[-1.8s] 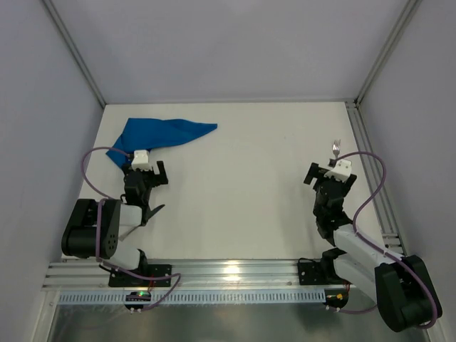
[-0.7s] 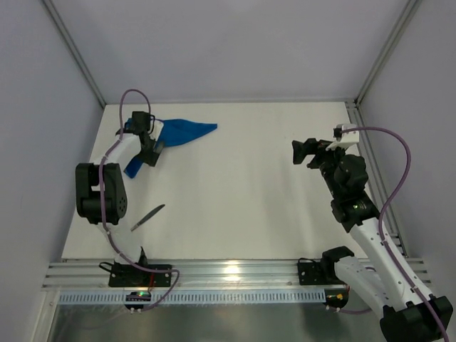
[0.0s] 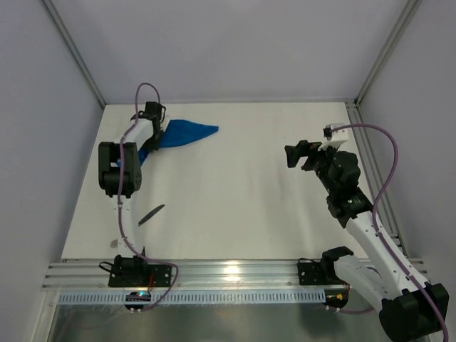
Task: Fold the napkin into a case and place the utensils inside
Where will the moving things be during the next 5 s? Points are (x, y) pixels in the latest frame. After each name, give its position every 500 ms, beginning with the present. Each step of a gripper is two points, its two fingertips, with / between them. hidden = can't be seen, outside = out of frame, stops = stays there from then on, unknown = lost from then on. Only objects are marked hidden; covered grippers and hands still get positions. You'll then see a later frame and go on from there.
blue cloth napkin: (160, 138) (202, 160) (222, 183) (219, 196) (220, 197) (219, 196) (215, 188) (206, 165) (192, 164) (185, 169) (191, 168)
robot's left gripper: (148, 152)/(148, 152) (198, 145)/(198, 145) (214, 160)/(214, 160) (201, 167)/(212, 177) (175, 175)/(187, 187) (183, 179)/(184, 180) (173, 158)/(173, 158) (125, 126)/(125, 126) (125, 116)/(125, 116) (166, 124)/(187, 134) (168, 188)/(177, 204)
robot's right gripper: (287, 146)/(310, 144) (284, 142)/(307, 138) (271, 147)/(288, 144) (251, 189)/(266, 187) (230, 229)/(246, 220) (225, 248)/(236, 235) (237, 224)/(237, 224) (280, 128)/(280, 128) (291, 141)/(291, 141) (254, 166)/(254, 166) (250, 160)/(250, 160)

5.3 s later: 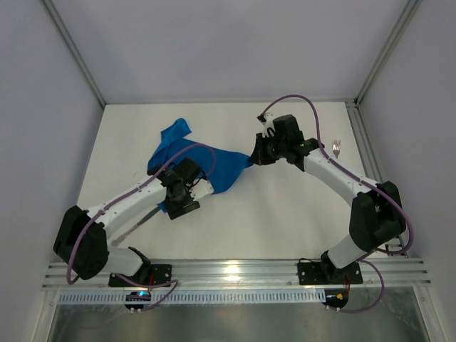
blue cloth napkin: (191, 168) (191, 168) (196, 165) (212, 162) (239, 158) (229, 144) (230, 104) (237, 101) (236, 154) (229, 188) (229, 182)
robot's left gripper: (167, 199)/(174, 215) (167, 201)/(173, 215) (166, 206)/(166, 207) (172, 192)/(172, 193) (146, 154)/(147, 154) (127, 98)/(127, 98) (150, 59)/(151, 60) (159, 95)/(159, 95) (164, 185)/(164, 185) (162, 197)/(162, 197) (169, 173)/(170, 173)
robot's right gripper: (250, 161)/(250, 161) (252, 160)/(252, 160) (257, 157)/(257, 157) (271, 148)/(271, 148) (297, 123)/(297, 123) (300, 96)/(300, 96) (301, 51)/(301, 51) (312, 99)/(312, 99) (295, 194)/(295, 194) (293, 193)/(293, 193) (288, 170)/(288, 170)

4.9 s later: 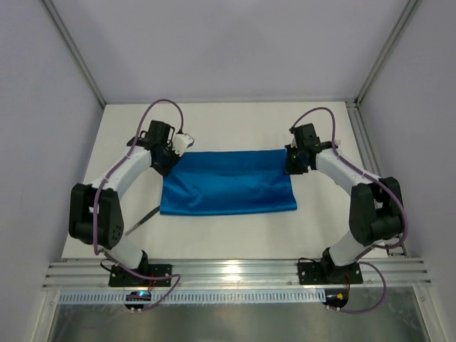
blue cloth napkin: (229, 183) (230, 180) (231, 178) (231, 177) (231, 177) (230, 176) (229, 175) stops
robot's left gripper: (168, 173)/(168, 173) (171, 165)/(172, 166) (173, 164)/(173, 164) (174, 163)/(174, 164) (173, 161)/(174, 161) (172, 160)/(173, 160) (174, 156)/(174, 156) (173, 156)/(173, 156) (174, 154)/(174, 154) (169, 153)/(174, 156) (163, 148)/(169, 151)
robot's right gripper: (286, 174)/(286, 174) (287, 162)/(287, 162) (285, 157)/(288, 157) (285, 150)/(288, 150) (284, 150)/(287, 150) (286, 153)/(287, 153) (285, 152)/(285, 152) (284, 148)/(286, 148) (282, 146)/(283, 146) (282, 145)/(283, 146) (284, 143)/(286, 143)

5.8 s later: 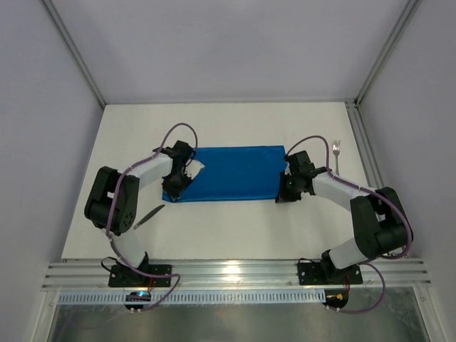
robot's left gripper: (173, 199)/(176, 200) (169, 199)/(172, 202) (164, 190)/(168, 193) (161, 194)/(164, 196) (160, 194)/(163, 196) (160, 193)/(163, 195) (159, 193)/(164, 196) (157, 191)/(163, 195) (157, 188)/(163, 191) (163, 162)/(171, 165) (171, 163)/(177, 164)
robot's right gripper: (276, 201)/(276, 201) (286, 204)/(286, 204) (252, 185)/(252, 185) (266, 194)/(266, 194) (280, 193)/(280, 193) (295, 199)/(295, 199) (290, 201)/(295, 205) (284, 195)/(290, 201) (290, 199)/(291, 199) (296, 198)/(296, 198) (296, 189)/(296, 189)

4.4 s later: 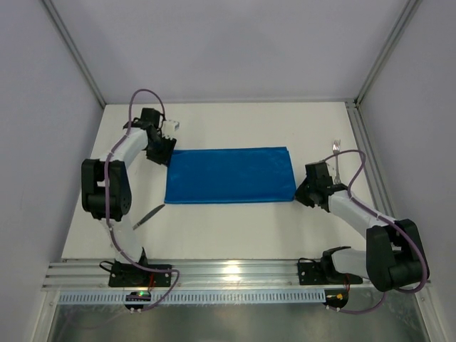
blue cloth napkin: (230, 176) (232, 178) (221, 177) (207, 178) (204, 181) (204, 182) (204, 182) (204, 182) (205, 182) (220, 188) (235, 194)
robot's left gripper: (162, 164)/(170, 166) (171, 163)/(177, 165) (175, 164)/(176, 164) (177, 165)/(177, 165) (177, 165)/(178, 165) (174, 164)/(177, 165) (166, 155)/(172, 157) (161, 171)/(168, 173) (160, 180)/(167, 183) (175, 179)/(181, 182) (194, 180)/(201, 186)
robot's right gripper: (295, 198)/(295, 198) (298, 190)/(298, 190) (239, 167)/(239, 167) (183, 189)/(183, 189) (174, 198)/(174, 198) (169, 195)/(176, 188) (231, 155)/(242, 155) (238, 165)/(246, 167) (240, 164)/(240, 164) (264, 183)/(264, 183) (271, 194)/(286, 199)

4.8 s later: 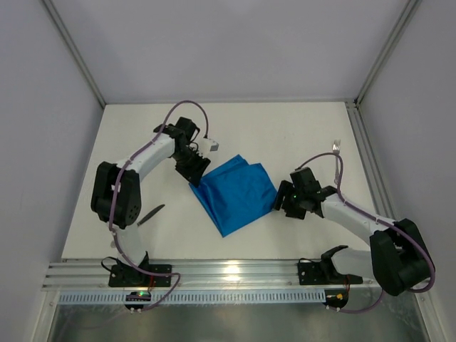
robot's left gripper: (191, 180)/(198, 186) (200, 175)/(206, 181) (206, 177)/(208, 180) (204, 181)/(204, 181) (193, 184)/(194, 184) (189, 185)/(190, 186) (189, 186)/(189, 186) (186, 185)/(187, 185) (190, 177)/(194, 180) (189, 184)/(192, 187) (188, 189)/(189, 189)
robot's right gripper: (271, 208)/(285, 214) (264, 164)/(270, 165) (258, 166)/(263, 167) (257, 167)/(257, 167) (248, 162)/(248, 162) (236, 151)/(243, 152) (226, 156)/(233, 156) (231, 157)/(235, 157) (234, 158)/(234, 158) stops

